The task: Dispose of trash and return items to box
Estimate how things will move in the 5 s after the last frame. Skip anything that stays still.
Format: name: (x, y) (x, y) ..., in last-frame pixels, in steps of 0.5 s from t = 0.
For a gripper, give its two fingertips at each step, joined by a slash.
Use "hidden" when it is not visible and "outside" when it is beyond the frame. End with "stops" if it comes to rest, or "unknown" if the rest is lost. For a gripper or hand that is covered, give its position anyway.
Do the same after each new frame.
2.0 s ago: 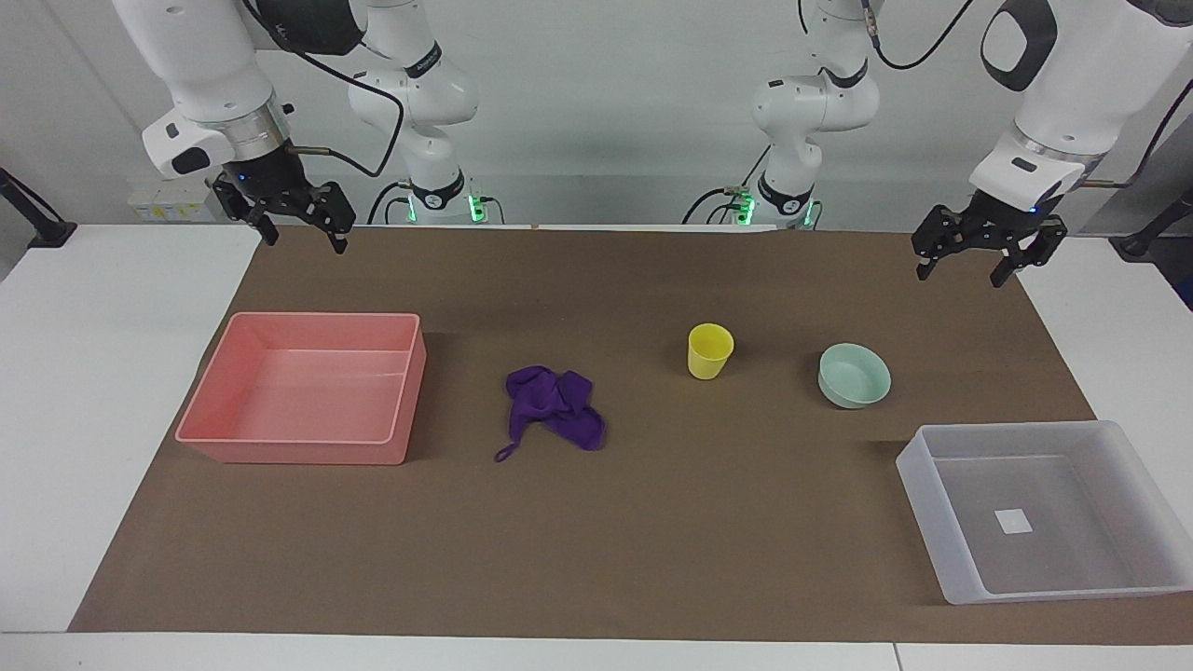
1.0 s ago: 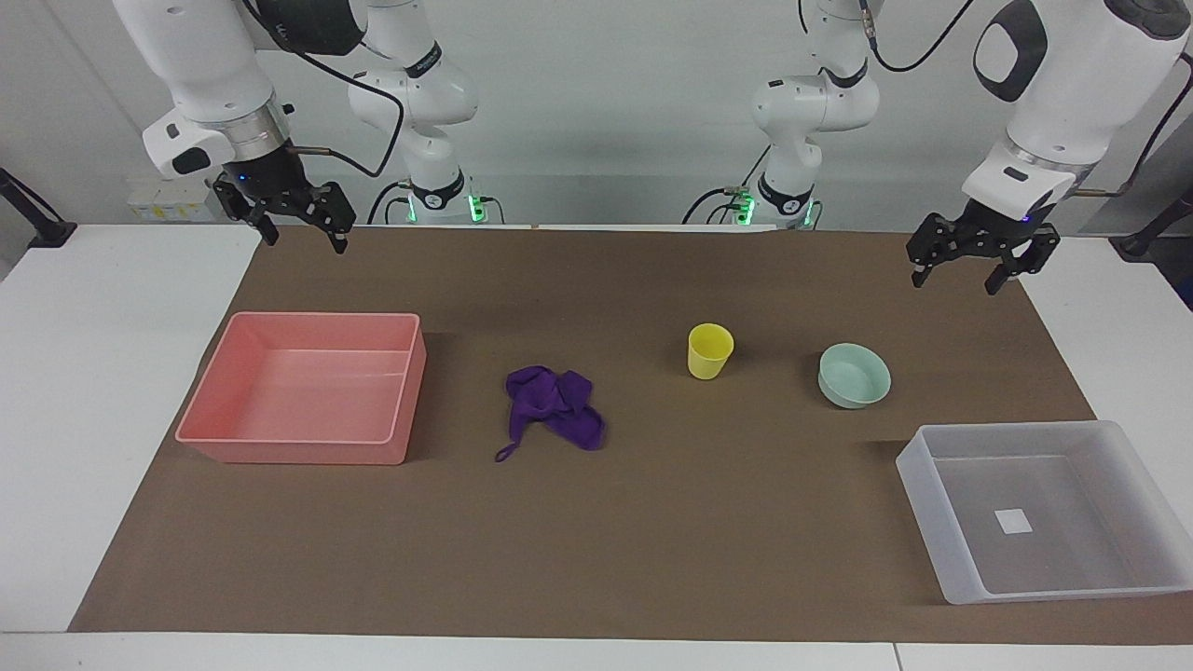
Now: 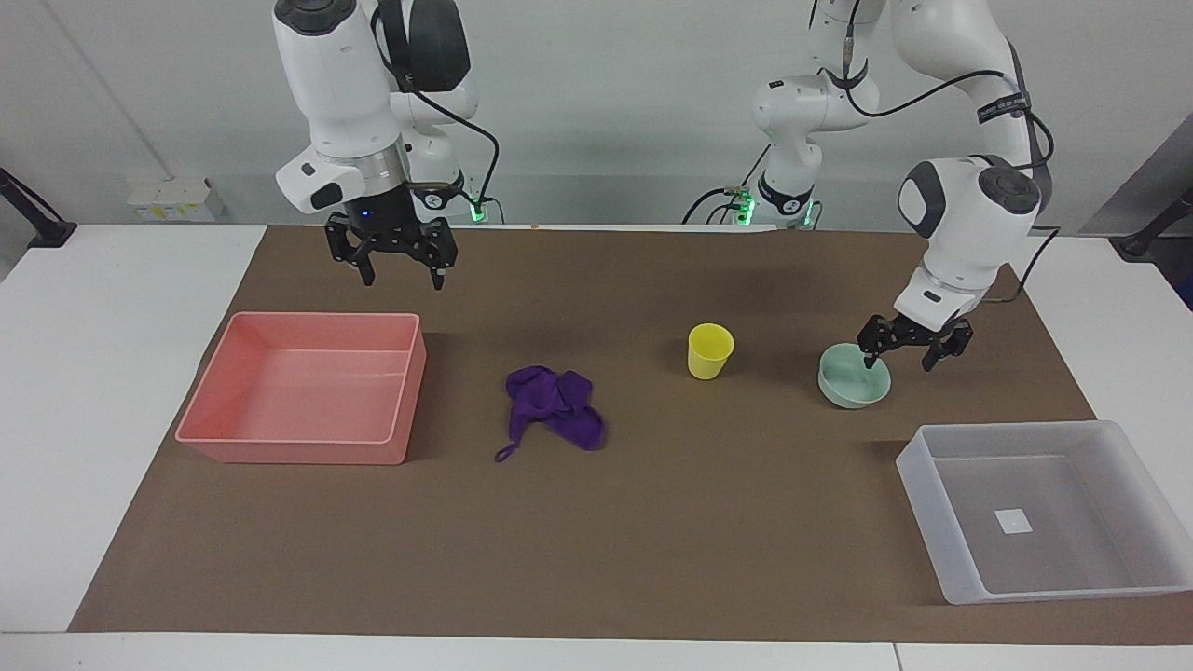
purple cloth: (554, 406) (554, 406) (554, 406) (554, 406) (554, 406) (554, 407) (554, 410) (554, 416) (554, 419) (550, 397) (524, 360)
pale green bowl: (854, 375) (854, 375) (854, 375) (854, 374) (877, 376) (928, 395) (992, 440) (1025, 492) (1022, 505) (1027, 520) (1022, 522)
robot's left gripper: (871, 367)/(925, 369) (855, 376)/(906, 378) (850, 380)/(897, 382) (875, 385)/(880, 385) (909, 376)/(911, 376) (964, 395)/(966, 394) (1034, 439)/(1036, 439) (1059, 491)/(1061, 491) (1055, 503)/(1057, 503) (1059, 517)/(1061, 517) (1049, 517)/(1089, 510)
robot's right gripper: (371, 280)/(435, 285) (415, 303)/(476, 307) (455, 328)/(514, 335) (502, 358)/(558, 360) (525, 379)/(579, 380) (533, 398)/(585, 396) (527, 403)/(577, 400) (546, 406)/(559, 406) (550, 407)/(559, 407) (548, 378)/(557, 379) (521, 340)/(531, 341)

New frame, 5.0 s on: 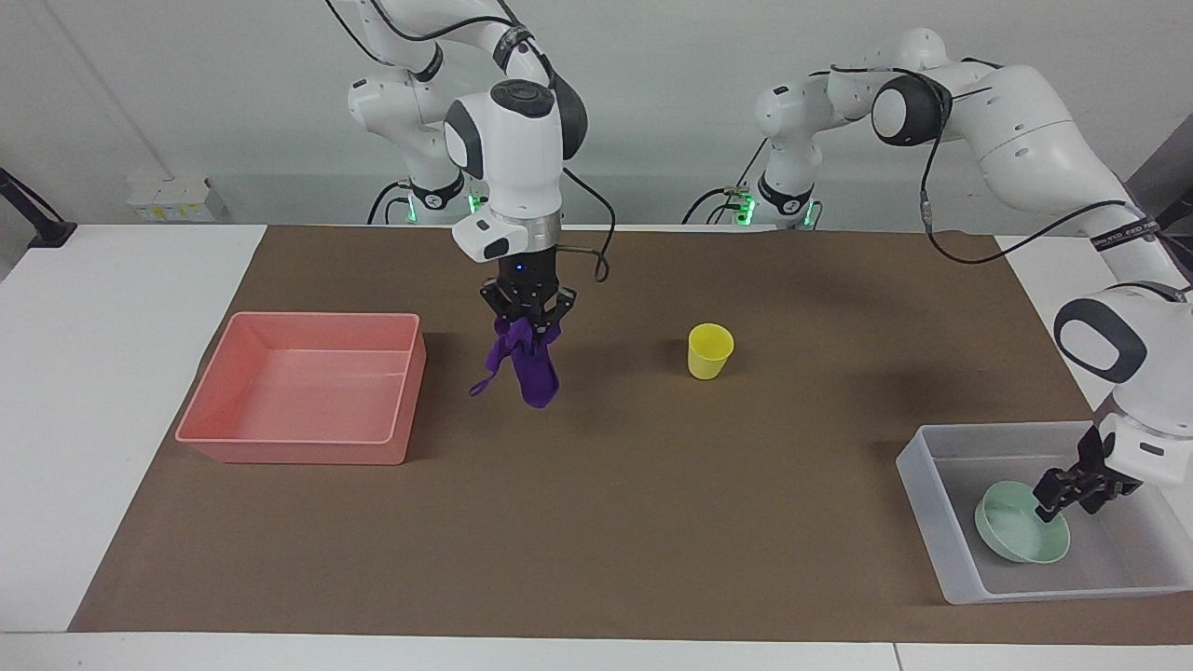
purple cloth: (524, 360) (477, 350) (415, 357) (342, 370) (325, 389) (329, 402) stops
yellow cup: (708, 350) (708, 350) (708, 350) (708, 350) (708, 350) (708, 350) (708, 351) (740, 363) (862, 396) (979, 445) (1039, 497)
robot's left gripper: (1050, 517)/(1090, 509) (1006, 456)/(1068, 453) (873, 369)/(934, 371) (764, 341)/(820, 349) (715, 346)/(767, 355) (715, 350)/(755, 356) (723, 354)/(724, 354) (764, 364)/(765, 364) (891, 394)/(893, 394) (1022, 438)/(1023, 438) (1065, 491)/(1067, 491)
robot's right gripper: (521, 340)/(531, 341) (482, 328)/(492, 330) (414, 334)/(424, 336) (331, 347)/(342, 348) (318, 371)/(328, 372) (325, 385)/(334, 385) (329, 392)/(337, 393) (316, 391)/(353, 393) (302, 386)/(353, 390) (304, 368)/(359, 374) (330, 349)/(385, 358)

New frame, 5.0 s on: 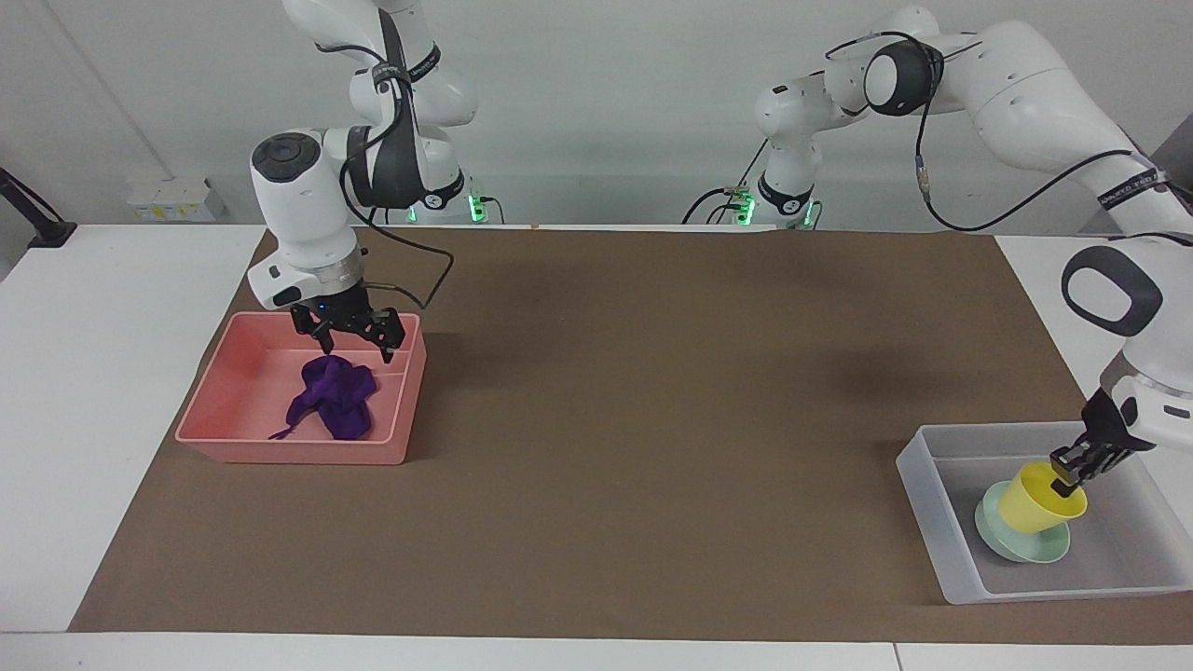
yellow cup: (1040, 498) (1049, 509) (1037, 516) stops
robot's left gripper: (1065, 492)/(1067, 492) (1074, 503)/(1075, 503) (1059, 511)/(1060, 511) (1048, 515)/(1062, 509) (1027, 507)/(1082, 499) (943, 432)/(1007, 434) (861, 369)/(923, 371) (880, 331)/(945, 333) (899, 296)/(970, 299) (903, 270)/(975, 276) (919, 234)/(991, 239)
robot's right gripper: (330, 349)/(385, 358) (316, 314)/(375, 324) (306, 273)/(367, 282) (288, 238)/(351, 248) (286, 242)/(350, 251) (286, 231)/(350, 240) (283, 238)/(345, 248) stops

